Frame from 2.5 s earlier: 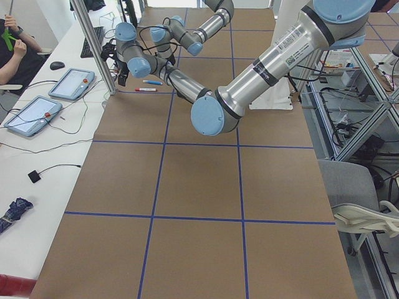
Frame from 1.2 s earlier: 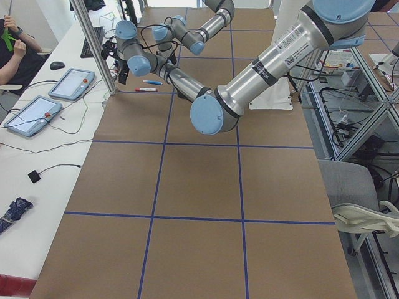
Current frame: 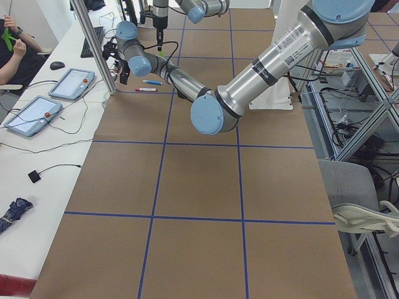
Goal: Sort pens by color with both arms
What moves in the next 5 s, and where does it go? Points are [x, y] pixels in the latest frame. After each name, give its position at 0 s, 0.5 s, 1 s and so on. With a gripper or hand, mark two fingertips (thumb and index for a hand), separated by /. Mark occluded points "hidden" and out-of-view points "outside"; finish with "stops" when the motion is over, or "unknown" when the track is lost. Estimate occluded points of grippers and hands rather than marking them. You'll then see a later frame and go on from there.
hand on the left: [15, 41]/[17, 39] [14, 41]/[17, 40] [13, 42]/[17, 40] [12, 42]/[17, 40] [13, 41]/[18, 40] [13, 40]/[18, 39] [11, 36]/[17, 36] [11, 33]/[16, 34] [11, 32]/[17, 34] stops
hand on the right: [7, 16]/[4, 21] [6, 17]/[4, 21] [5, 17]/[3, 21] [5, 18]/[3, 22] [3, 20]/[2, 24] [3, 22]/[2, 26] [8, 24]/[7, 29] [12, 25]/[10, 30] [14, 25]/[12, 29] stops
robot's left gripper: [125, 84]/[131, 70] [126, 89]/[132, 76] [128, 91]/[133, 78] [130, 97]/[135, 83] [131, 103]/[136, 90] [131, 108]/[136, 94] [131, 110]/[136, 96] [132, 111]/[136, 97] [132, 113]/[136, 99] [132, 113]/[136, 99] [131, 106]/[136, 92]
robot's right gripper: [159, 51]/[159, 49] [150, 56]/[150, 55] [145, 58]/[146, 56] [141, 66]/[142, 64] [140, 71]/[141, 69] [138, 74]/[139, 72] [138, 77]/[139, 75] [140, 80]/[140, 78] [141, 82]/[141, 79] [141, 85]/[142, 76] [137, 80]/[136, 69]

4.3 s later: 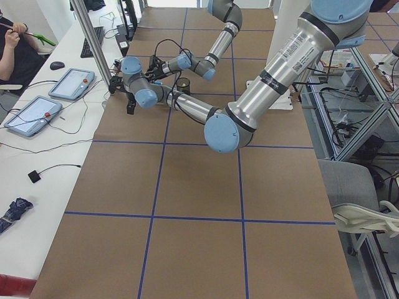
robot's left gripper: [132, 113]/[136, 99] [132, 111]/[136, 97] [131, 98]/[136, 84] [145, 81]/[151, 67] [154, 71]/[164, 62] [162, 75]/[174, 70] [170, 82]/[182, 76] [175, 84]/[186, 79] [176, 87]/[186, 83] [181, 87]/[184, 86] [185, 86]/[187, 84]
robot's right gripper: [141, 83]/[142, 78] [140, 84]/[140, 73] [135, 71]/[133, 60] [134, 55]/[131, 44] [137, 49]/[135, 39] [141, 43]/[140, 35] stops

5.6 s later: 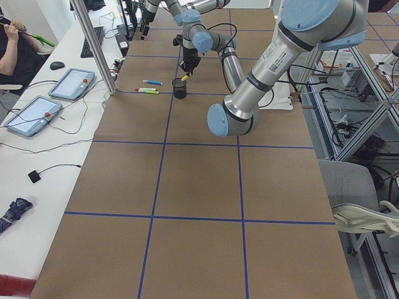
yellow highlighter pen: [181, 82] [168, 81] [154, 81] [140, 81] [139, 86] [139, 91] [141, 94] [144, 97] hidden hidden hidden
robot's left gripper: [188, 77]/[191, 75] [177, 72]/[179, 70] [158, 76]/[159, 74] [148, 82]/[149, 80] [147, 88]/[147, 86] [147, 93]/[147, 91] [149, 93]/[149, 91] [149, 93]/[150, 86] [134, 94]/[139, 84] [113, 104]/[119, 93] [108, 124]/[115, 111]
robot's right gripper: [142, 40]/[141, 33] [142, 40]/[141, 33] [142, 40]/[141, 33] [143, 41]/[141, 33] [143, 41]/[141, 34] [143, 41]/[142, 34] [143, 42]/[142, 34] [143, 42]/[141, 34] [139, 36]/[138, 29] [140, 20]/[140, 15] [155, 9]/[158, 6]

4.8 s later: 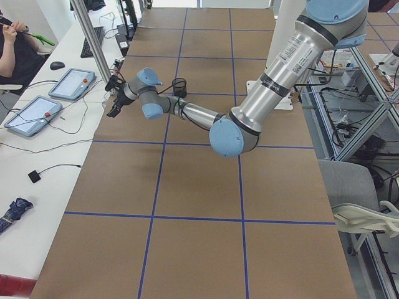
robot's left gripper: [108, 115]/[115, 103] [106, 138]/[113, 123] [112, 165]/[118, 148] [123, 184]/[129, 165] [128, 201]/[137, 182] [141, 213]/[149, 193] [155, 206]/[162, 185] [170, 221]/[176, 199] stops
robot's right gripper: [149, 10]/[151, 8] [163, 11]/[166, 8] [170, 10]/[174, 8] [178, 7]/[183, 4] [188, 5]/[191, 2] [199, 6]/[200, 1] [202, 7]/[204, 2] [202, 7]/[204, 2] [201, 6]/[203, 1] stops

